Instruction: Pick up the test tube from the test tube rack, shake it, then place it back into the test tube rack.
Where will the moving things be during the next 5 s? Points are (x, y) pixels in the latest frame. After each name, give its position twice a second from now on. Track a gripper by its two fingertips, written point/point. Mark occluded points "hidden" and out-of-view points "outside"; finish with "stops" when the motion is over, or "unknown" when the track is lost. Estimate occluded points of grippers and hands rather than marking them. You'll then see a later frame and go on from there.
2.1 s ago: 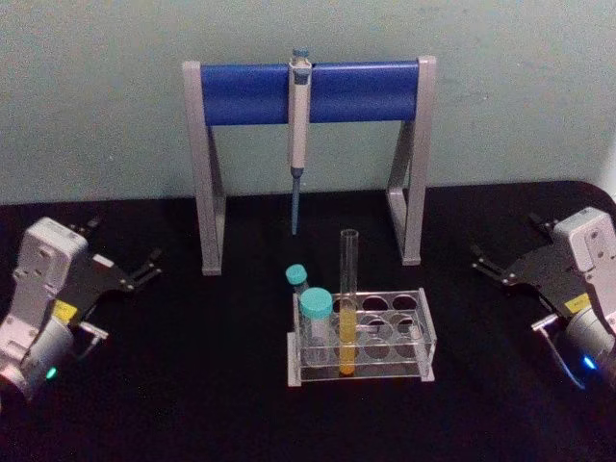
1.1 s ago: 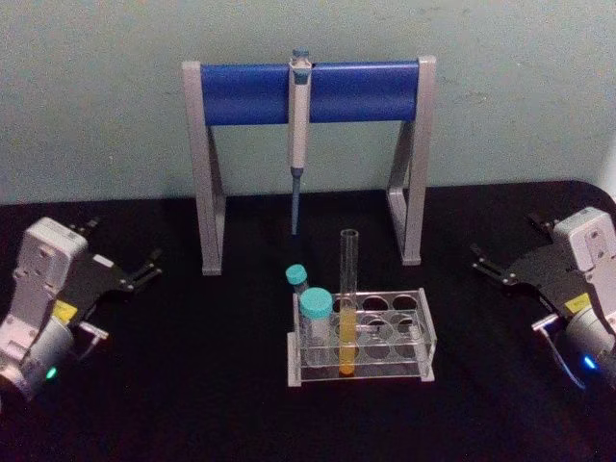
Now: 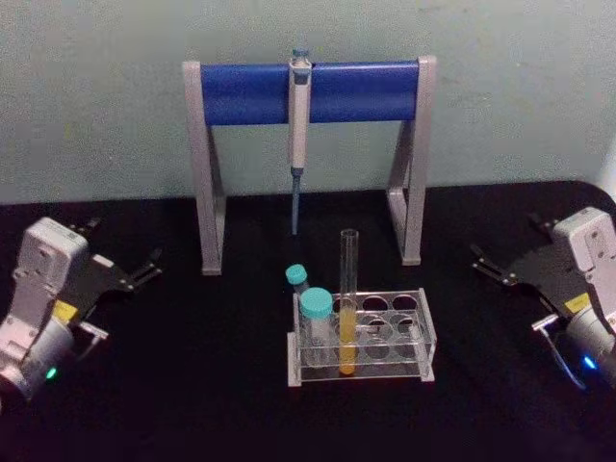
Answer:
robot's right gripper: (478, 247)/(533, 216) (478, 247)/(533, 216) (453, 262)/(507, 230) (393, 289)/(442, 256) (346, 305)/(389, 270) (332, 291)/(375, 258) (329, 283)/(371, 251) (329, 281)/(371, 251) (338, 274)/(361, 257) (346, 270)/(357, 262) (345, 268)/(356, 260)

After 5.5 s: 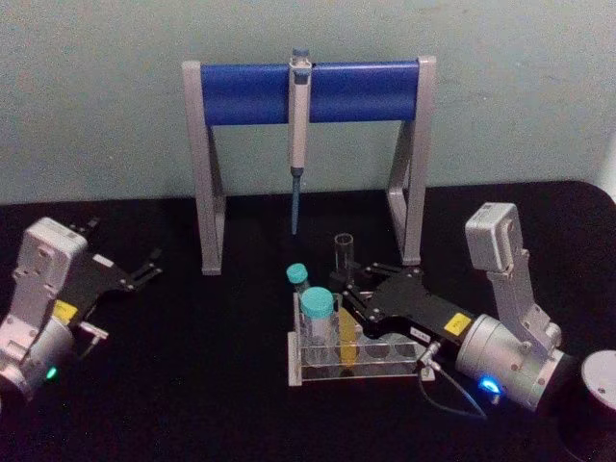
glass test tube with yellow liquid: (346, 299) (350, 270) (354, 240) (359, 216) (363, 201) (384, 206) (379, 222) (361, 210) (379, 197) (390, 215) (386, 217)
robot's right gripper: (337, 274)/(348, 264) (339, 269)/(350, 259) (348, 227)/(359, 217) (351, 186)/(362, 176) (356, 176)/(368, 167) (385, 172)/(398, 163) (371, 204)/(383, 194) (353, 183)/(365, 174) (373, 170)/(385, 162) (387, 190)/(400, 180) (364, 206)/(375, 197)

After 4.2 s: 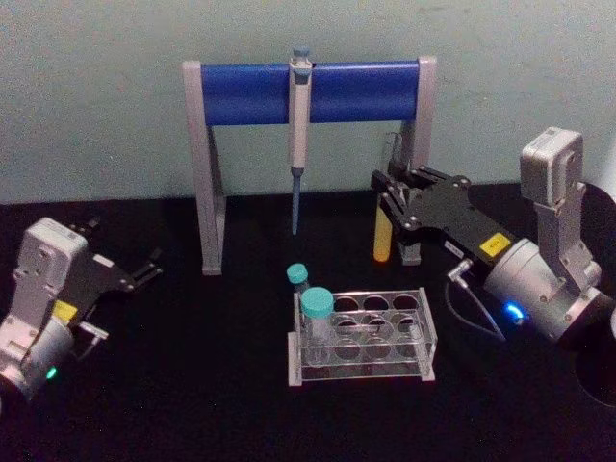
glass test tube with yellow liquid: (388, 196) (391, 228) (384, 209) (376, 191) (392, 201) (383, 222) (368, 233) (373, 217) (377, 201) (379, 196) (378, 206)
robot's right gripper: (381, 173)/(394, 163) (383, 204)/(395, 194) (359, 192)/(370, 184) (374, 164)/(387, 156) (388, 166)/(401, 158) (383, 211)/(395, 201) (357, 199)/(368, 190) (374, 166)/(387, 159) stops

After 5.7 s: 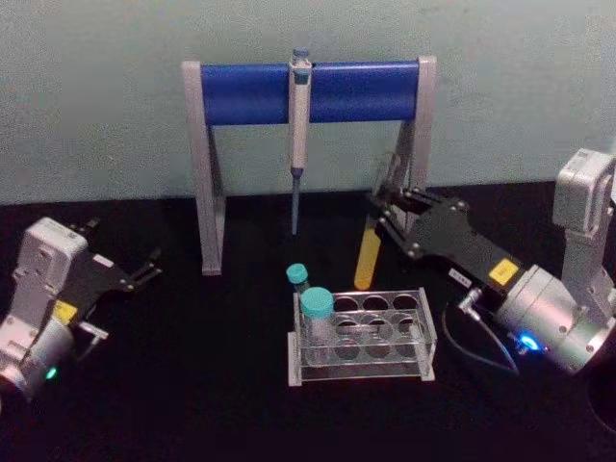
glass test tube with yellow liquid: (377, 220) (368, 257) (365, 272) (360, 274) (357, 285) (355, 297) (355, 304) (355, 308) (355, 309) (352, 306) (347, 302)
robot's right gripper: (373, 194)/(385, 184) (363, 234)/(374, 222) (360, 250)/(370, 238) (355, 251)/(365, 240) (352, 264)/(362, 253) (349, 276)/(359, 265) (350, 284)/(360, 274) (349, 288)/(359, 277) (349, 288)/(359, 277) (342, 293)/(363, 271) (334, 303)/(372, 263)

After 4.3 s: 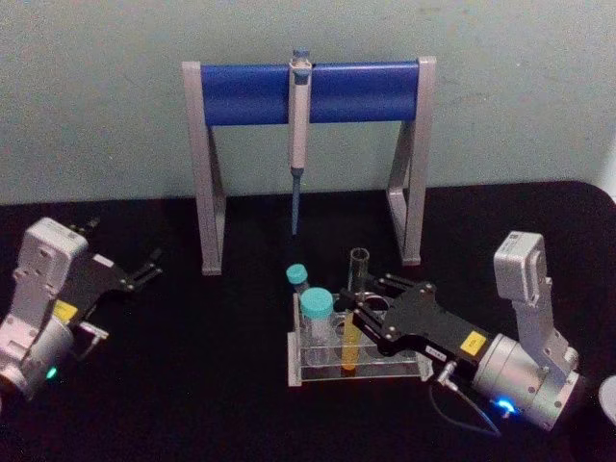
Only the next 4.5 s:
robot's right gripper: (347, 289)/(360, 275) (336, 299)/(368, 265) (333, 304)/(373, 262) (339, 276)/(383, 232) (427, 198)/(488, 167) (452, 254)/(512, 237) (445, 289)/(502, 273) stops

